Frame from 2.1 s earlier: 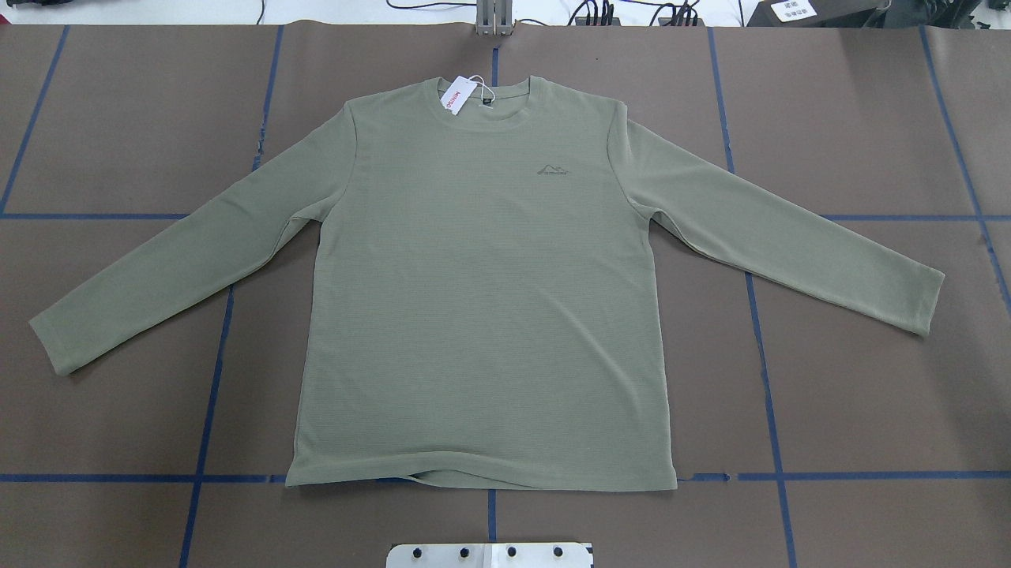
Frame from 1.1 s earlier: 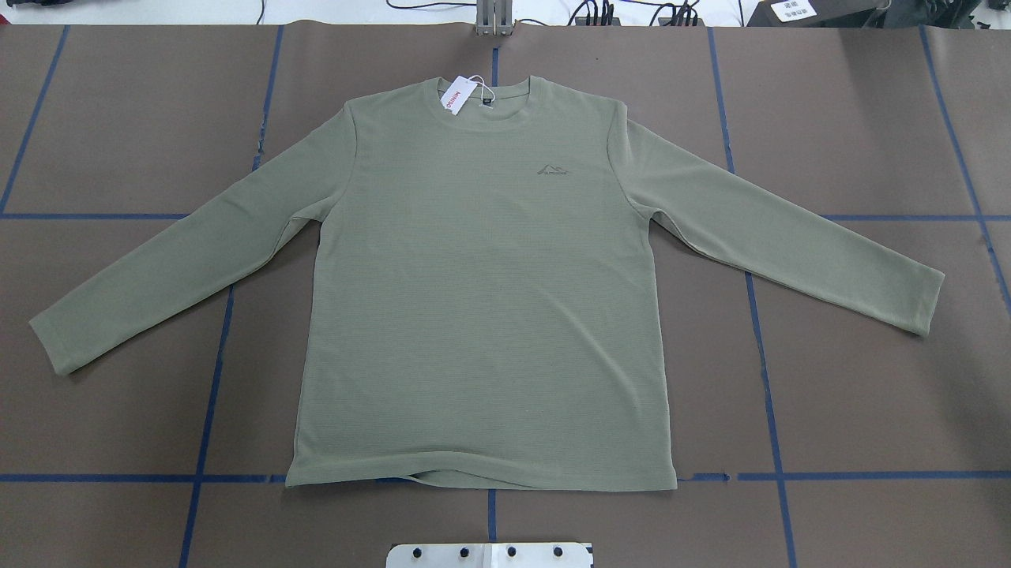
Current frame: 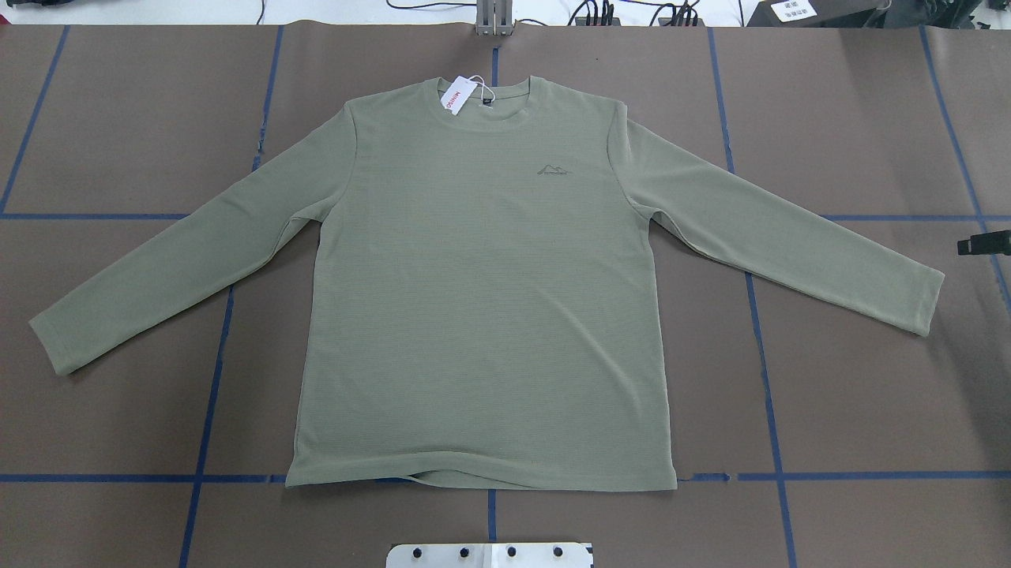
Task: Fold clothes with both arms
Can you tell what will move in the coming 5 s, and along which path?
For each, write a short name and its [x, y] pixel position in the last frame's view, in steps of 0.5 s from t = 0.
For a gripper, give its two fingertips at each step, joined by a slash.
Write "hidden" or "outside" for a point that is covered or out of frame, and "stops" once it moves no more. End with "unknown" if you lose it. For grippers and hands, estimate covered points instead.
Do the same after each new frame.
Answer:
green long-sleeve shirt: [487, 282] [487, 282] [487, 282] [487, 282] [487, 282] [487, 282] [487, 282] [485, 281] [478, 279] [455, 279] [442, 281]
robot's right gripper: [958, 248]/[999, 247] [929, 269]/[966, 265] [925, 276]/[960, 272] [923, 279]/[954, 275] [916, 278]/[945, 274] [917, 278]/[940, 275] [916, 266]/[918, 266] [906, 240]/[908, 240] [863, 183]/[866, 183] [675, 126]/[678, 126] [491, 80]/[494, 81]

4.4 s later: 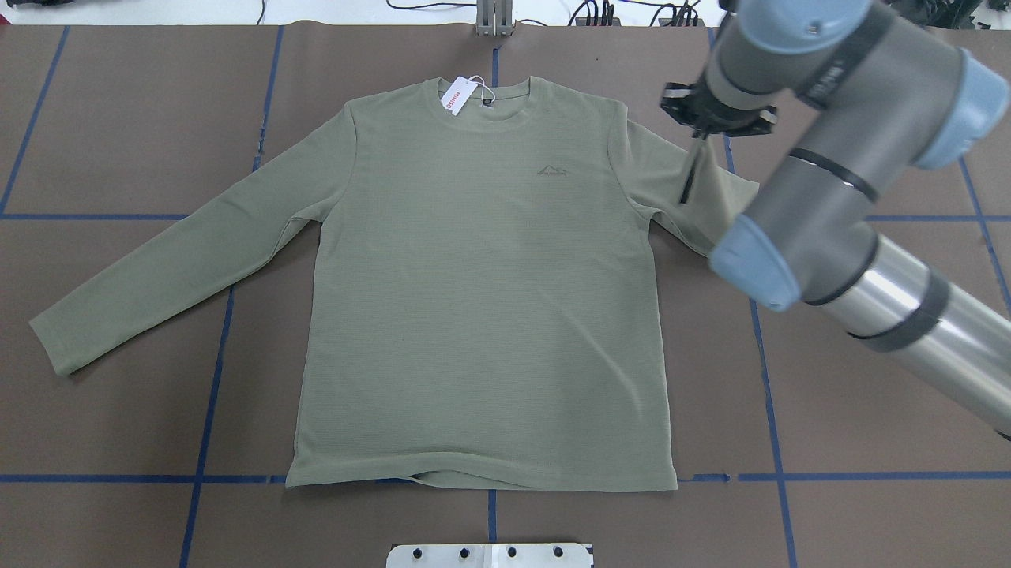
robot's left gripper: outside outside outside outside outside outside outside outside outside [14, 317]/[56, 352] [36, 340]/[77, 375]
robot's right gripper: [699, 132]/[701, 133] [506, 79]/[508, 80] [407, 81]/[409, 82] [358, 124]/[360, 124] [350, 125]/[353, 126] [331, 110]/[349, 115] [332, 79]/[397, 91] [470, 58]/[536, 63] [675, 65]/[738, 59] [846, 92]/[905, 79] [884, 105]/[942, 91]

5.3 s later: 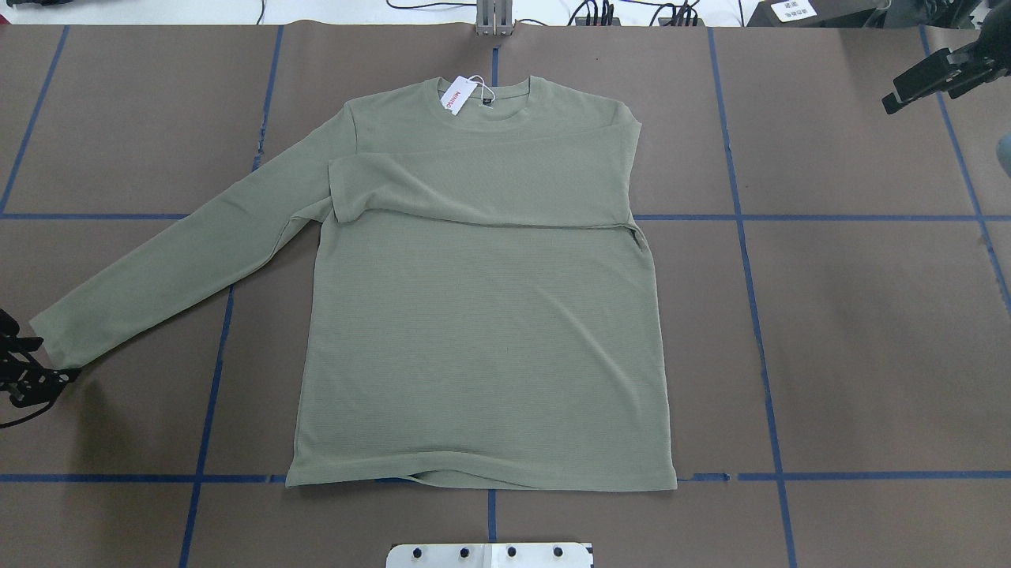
green long-sleeve shirt: [438, 284] [438, 284] [438, 284] [447, 282] [462, 281] [478, 286] [483, 288] stops
robot's left gripper: [41, 344]/[77, 375] [51, 352]/[77, 374] [65, 351]/[70, 355] [96, 275]/[97, 276] [201, 148]/[203, 149] [378, 78]/[380, 78] [544, 106]/[545, 105] [585, 166]/[588, 166] [586, 178]/[626, 191] [517, 153]/[575, 174] [354, 118]/[407, 145]
robot's right gripper: [886, 107]/[944, 93] [887, 107]/[946, 93] [889, 109]/[948, 95] [930, 137]/[990, 126] [960, 153]/outside [970, 155]/outside [973, 153]/outside [976, 150]/outside [973, 148]/outside [911, 125]/[968, 111] [705, 131]/[766, 123]

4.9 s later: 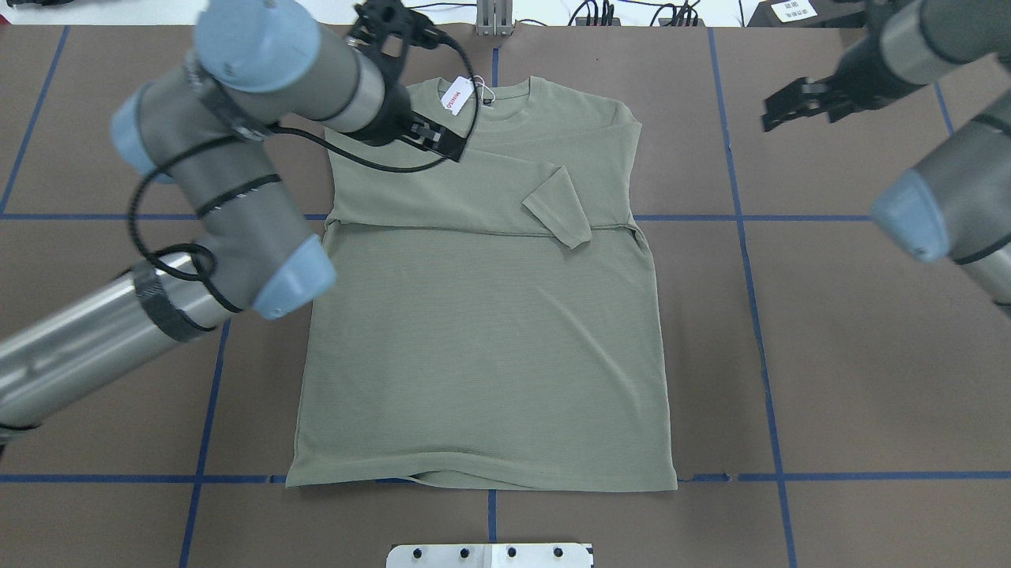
robot's left gripper: [404, 127]/[459, 152] [267, 105]/[313, 138] [240, 107]/[284, 141] stops
robot's right gripper: [769, 124]/[829, 115] [586, 147]/[647, 140] [514, 179]/[565, 169] [509, 191]/[545, 182] [505, 197]/[535, 188] [512, 199]/[535, 192] [514, 203]/[537, 196] [526, 199]/[526, 199] [560, 185]/[561, 185] [617, 160]/[618, 160] [630, 153]/[631, 153]

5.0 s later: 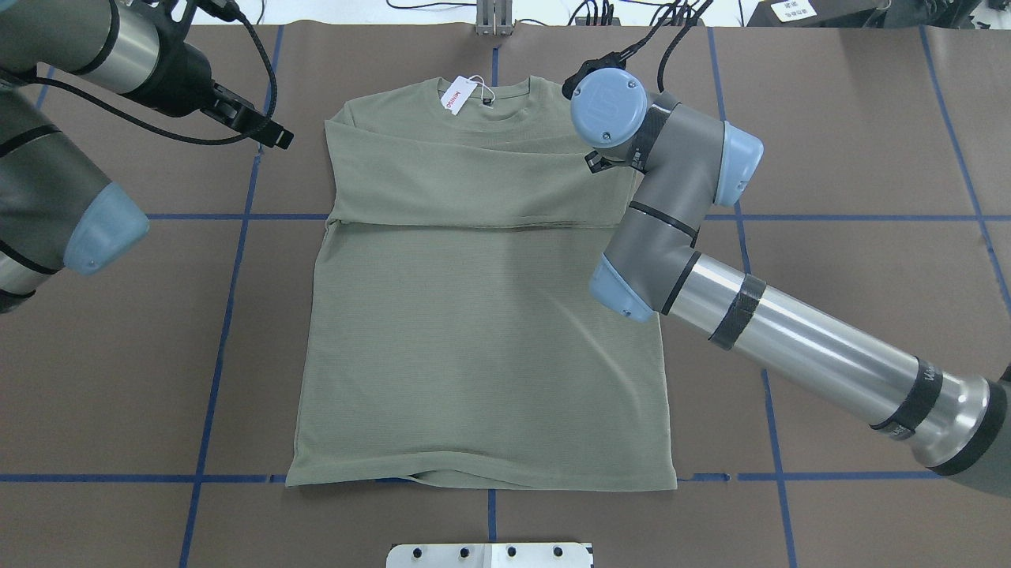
robot's left gripper: [242, 110]/[288, 141] [239, 112]/[289, 139] [251, 201]/[309, 210] [272, 308]/[327, 304] [293, 409]/[340, 397] [286, 459]/[329, 447] [282, 479]/[326, 468] [298, 479]/[323, 472] [315, 471]/[317, 471] [328, 468]/[330, 467] [332, 467]/[334, 467]
robot's right gripper: [630, 153]/[631, 153] [589, 164]/[626, 152] [614, 220]/[674, 217] [660, 323]/[725, 338] [667, 395]/[728, 419] [669, 404]/[727, 428] [669, 401]/[727, 426] [670, 400]/[727, 425] [675, 406]/[725, 432] [661, 432]/[706, 454] [638, 442]/[679, 460]

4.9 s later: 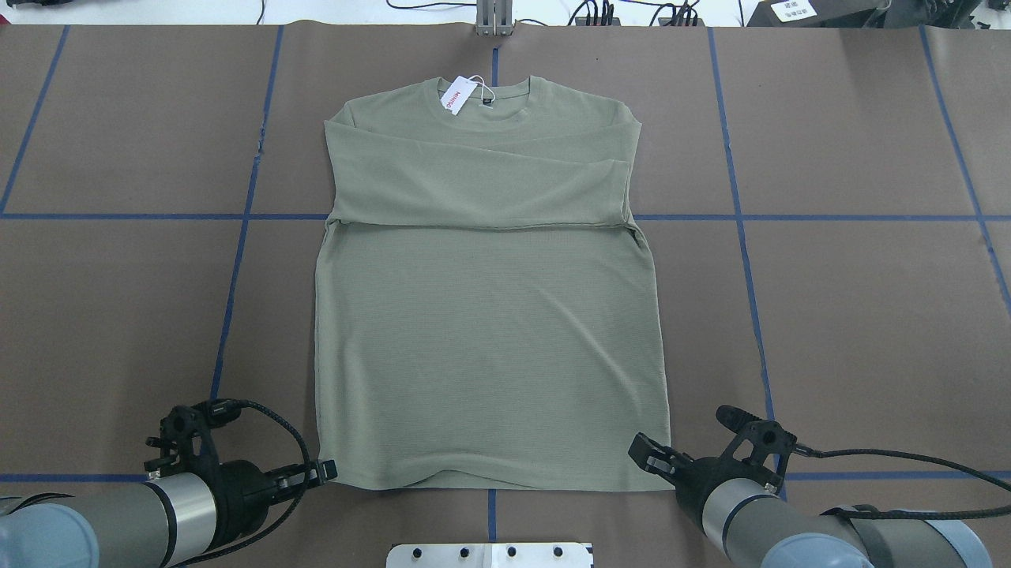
green long-sleeve shirt: [488, 292] [488, 292] [488, 292] [488, 292] [488, 292] [488, 292] [491, 307] [494, 342] [491, 322] [489, 275] [489, 268]
robot's left gripper: [332, 467]/[334, 467] [332, 467]/[334, 467] [330, 467]/[332, 466] [330, 466]/[332, 466] [330, 466]/[332, 466] [332, 466]/[334, 465] [334, 467]/[336, 467] [276, 507]/[279, 506] [305, 393]/[307, 393] [288, 245]/[291, 245] [310, 192]/[313, 191]
robot's right gripper: [638, 439]/[679, 458] [641, 448]/[683, 465] [640, 466]/[683, 483] [645, 467]/[686, 483] [649, 466]/[682, 478] [655, 468]/[672, 474] [671, 466]/[673, 467] [741, 477]/[743, 478] [704, 381]/[706, 382] [658, 262]/[660, 263] [634, 187]/[636, 188]

